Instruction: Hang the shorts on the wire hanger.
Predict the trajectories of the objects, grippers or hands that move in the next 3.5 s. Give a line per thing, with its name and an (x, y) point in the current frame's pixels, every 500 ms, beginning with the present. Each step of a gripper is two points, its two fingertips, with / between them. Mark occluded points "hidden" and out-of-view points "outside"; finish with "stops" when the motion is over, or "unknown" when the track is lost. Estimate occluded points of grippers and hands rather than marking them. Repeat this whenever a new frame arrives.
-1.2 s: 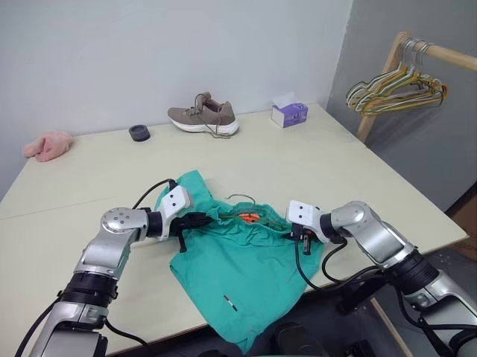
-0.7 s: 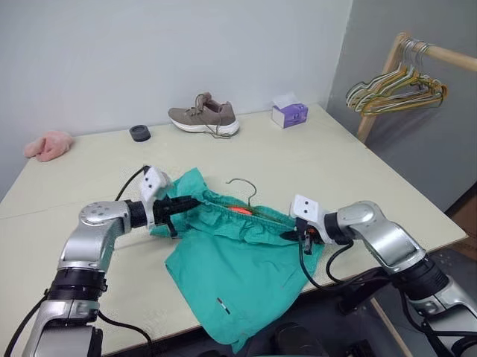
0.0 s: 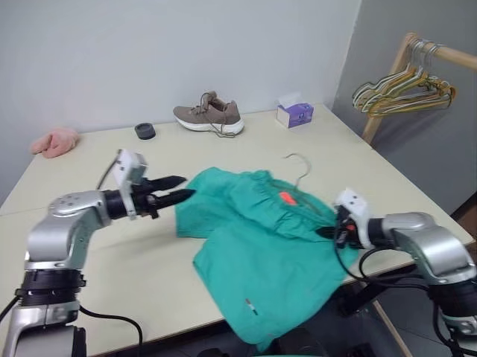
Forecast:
teal shorts: (264, 248) (365, 228) (434, 213) (447, 213) (449, 215) (451, 218) (454, 220) (457, 223)
green wire hanger: (294, 199) (417, 187) hidden hidden hidden hidden hidden hidden
left gripper: (187, 179)/(196, 191) (282, 182)/(289, 201) (321, 144)/(338, 179) (344, 131)/(363, 169) (362, 130)/(381, 169) (317, 138)/(343, 169) (234, 152)/(271, 170) (151, 165)/(199, 170)
right gripper: (315, 232)/(317, 230) (413, 227)/(415, 224) outside outside outside outside outside (309, 159)/(338, 142)

